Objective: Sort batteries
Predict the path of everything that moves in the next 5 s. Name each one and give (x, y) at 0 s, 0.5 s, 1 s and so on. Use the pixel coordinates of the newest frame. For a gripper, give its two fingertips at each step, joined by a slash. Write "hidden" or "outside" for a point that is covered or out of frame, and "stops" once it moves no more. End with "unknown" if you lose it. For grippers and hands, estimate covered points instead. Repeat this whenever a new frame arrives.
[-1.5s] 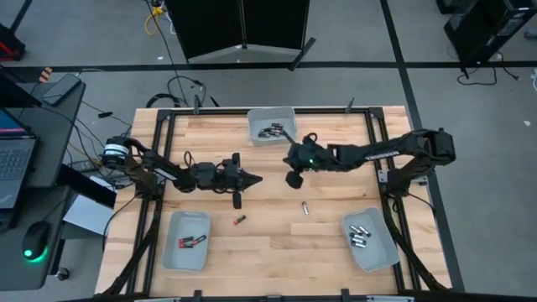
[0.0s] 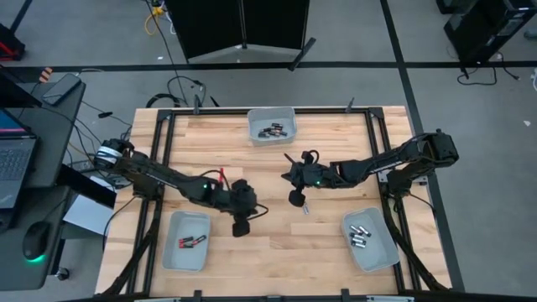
robot's left gripper: (258, 212)/(258, 212) (243, 215)/(244, 219) (241, 219)/(244, 225) (240, 217)/(243, 223) (250, 217)/(251, 225) (237, 217)/(239, 224) (237, 218)/(238, 222) (240, 215)/(241, 218) (217, 222)/(217, 225) (194, 221)/(194, 224) (194, 224)/(194, 227)

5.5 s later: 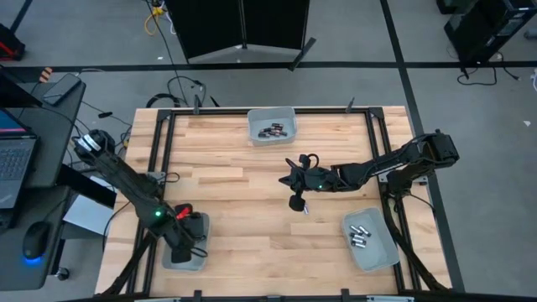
robot's left gripper: (194, 237)/(194, 239) (194, 238)/(194, 241) (190, 237)/(190, 240) (191, 234)/(191, 237) (192, 236)/(192, 240) (189, 238)/(189, 243) (189, 239)/(189, 243) (201, 242)/(201, 242) (231, 237)/(231, 237) (247, 213)/(247, 213) (249, 211)/(249, 211)
robot's right gripper: (279, 181)/(280, 181) (279, 181)/(280, 181) (279, 181)/(280, 181) (279, 181)/(279, 181) (279, 181)/(279, 181) (279, 181)/(280, 181) (279, 181)/(279, 180) (279, 181)/(279, 180) (284, 187)/(284, 186) (294, 192)/(295, 191) (302, 194)/(306, 190)

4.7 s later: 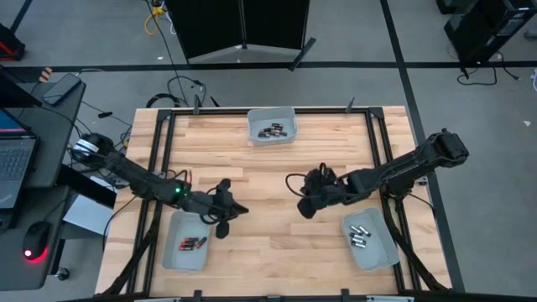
robot's left gripper: (249, 211)/(249, 211) (249, 211)/(248, 211) (249, 210)/(249, 211) (248, 210)/(248, 211) (248, 210)/(248, 210) (248, 210)/(248, 210) (248, 210)/(248, 210) (248, 209)/(248, 210) (249, 207)/(249, 208) (254, 204)/(254, 205) (257, 192)/(257, 193)
robot's right gripper: (300, 191)/(302, 190) (301, 198)/(307, 193) (304, 208)/(311, 203) (309, 208)/(311, 205) (316, 215)/(318, 213) (359, 239)/(360, 236) (368, 242)/(370, 239) (366, 243)/(369, 238) (359, 248)/(362, 241) (330, 223)/(330, 223) (298, 196)/(298, 196)

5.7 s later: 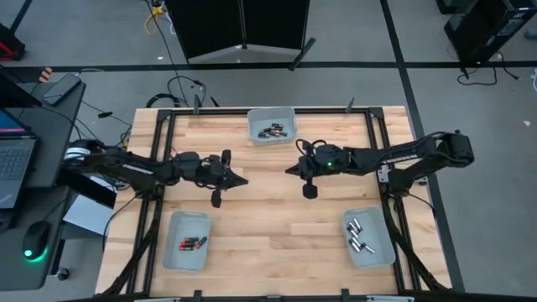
robot's left gripper: (249, 182)/(248, 183) (240, 180)/(240, 180) (235, 177)/(235, 178) (227, 175)/(227, 176) (212, 169)/(212, 169) (208, 161)/(208, 161) stops
robot's right gripper: (286, 173)/(286, 173) (299, 167)/(299, 167) (316, 163)/(316, 163) (327, 164)/(327, 164) (336, 156)/(336, 156) (336, 153)/(336, 153) (334, 151)/(335, 150) (336, 147)/(337, 145) stops

